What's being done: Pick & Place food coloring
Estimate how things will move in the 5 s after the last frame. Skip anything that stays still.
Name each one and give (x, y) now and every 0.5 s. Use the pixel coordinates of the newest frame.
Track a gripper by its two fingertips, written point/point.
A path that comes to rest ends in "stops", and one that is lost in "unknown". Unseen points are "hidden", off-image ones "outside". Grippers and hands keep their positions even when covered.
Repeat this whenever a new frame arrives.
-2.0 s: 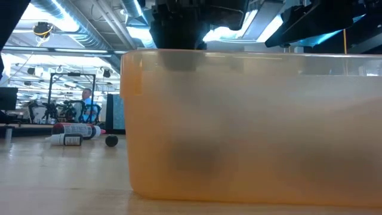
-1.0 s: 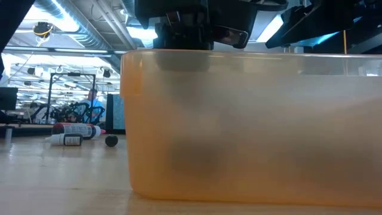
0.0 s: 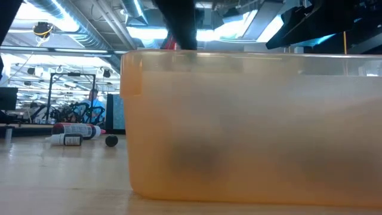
small white-capped food coloring bottle: (64, 140) (64, 140) (64, 140) (64, 140) (64, 140) (64, 140) (64, 140) (64, 140) (65, 140) (72, 137) (99, 94)
left gripper: (190, 67)/(192, 66) (170, 56)/(169, 56) (149, 46)/(146, 47) (96, 74)/(91, 75) (70, 100)/(66, 103) (63, 115)/(60, 116) (61, 136)/(62, 132) (61, 142)/(58, 137) (61, 142)/(59, 138) (66, 140)/(63, 137) (94, 95)/(91, 92)
right gripper: (266, 46)/(269, 48) (267, 47)/(270, 49) (267, 47)/(270, 49) (266, 47)/(269, 48) (264, 48)/(267, 50) (255, 57)/(258, 59) (251, 47)/(254, 49) stops

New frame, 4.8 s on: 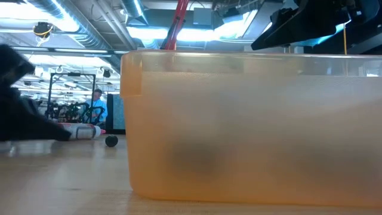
small white-capped food coloring bottle: (78, 133) (130, 37) hidden hidden hidden hidden hidden hidden hidden hidden hidden
left gripper: (71, 136)/(69, 133) (129, 32)/(125, 32) outside outside outside outside outside outside outside outside outside

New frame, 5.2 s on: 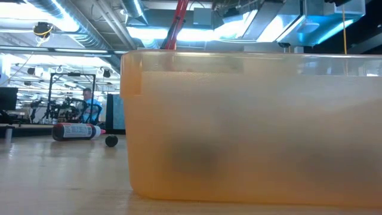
left gripper: outside outside outside outside (212, 29)/(226, 21) (220, 90)/(224, 85) (215, 105)/(220, 100) (210, 119)/(217, 114) (205, 101)/(211, 96) (176, 74)/(180, 71) (124, 76)/(129, 73)
right gripper: outside outside outside outside (259, 44)/(263, 46) (261, 59)/(265, 60) (262, 59)/(266, 61) stops

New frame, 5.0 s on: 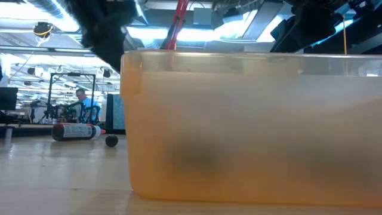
large pink-tipped food coloring bottle: (77, 131) (77, 131) (77, 131) (78, 131) (81, 116) (120, 51) (145, 4) (134, 2) (127, 1) (125, 0) (122, 0)
left gripper: (124, 76)/(129, 73) (107, 105)/(101, 102) (108, 116)/(90, 113) (93, 136)/(84, 129) (91, 124)/(84, 117) outside outside outside outside outside outside
right gripper: (264, 60)/(268, 62) (264, 60)/(268, 62) (264, 60)/(268, 62) (264, 60)/(268, 62) (256, 46)/(259, 49) outside outside outside outside outside outside

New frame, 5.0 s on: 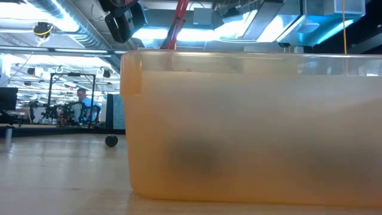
large pink-tipped food coloring bottle: (122, 0) (124, 0) (125, 0) (124, 0) (130, 1) (195, 23) (250, 65) hidden hidden hidden hidden
left gripper: outside outside outside outside outside (147, 12)/(147, 41) (143, 18)/(146, 43) (141, 23)/(146, 44) (141, 22)/(147, 43) (142, 22)/(147, 42) (144, 19)/(148, 40)
right gripper: outside outside outside outside outside (232, 21)/(247, 27) (245, 50)/(260, 55) (255, 81)/(272, 85) (256, 98)/(275, 101) (253, 104)/(279, 107) (251, 79)/(274, 79)

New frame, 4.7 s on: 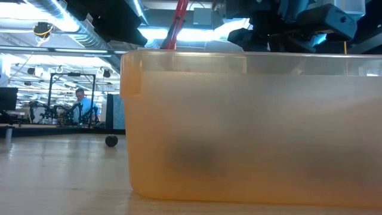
small dark food coloring bottle: (112, 141) (112, 141) (112, 141) (112, 141) (112, 141) (112, 141) (111, 141) (114, 127) hidden hidden hidden
left gripper: (142, 22)/(147, 42) (145, 17)/(149, 39) (154, 7)/(155, 34) (134, 49)/(142, 58) (113, 98)/(128, 93) (105, 126)/(123, 122) (101, 143)/(116, 138) (106, 133)/(118, 128) outside outside outside
right gripper: (251, 104)/(281, 107) (250, 62)/(270, 61) (265, 40)/(278, 37) (277, 40)/(292, 36) (276, 39)/(292, 34) (272, 35)/(288, 30) (269, 36)/(284, 32) (263, 26)/(278, 23) outside outside outside

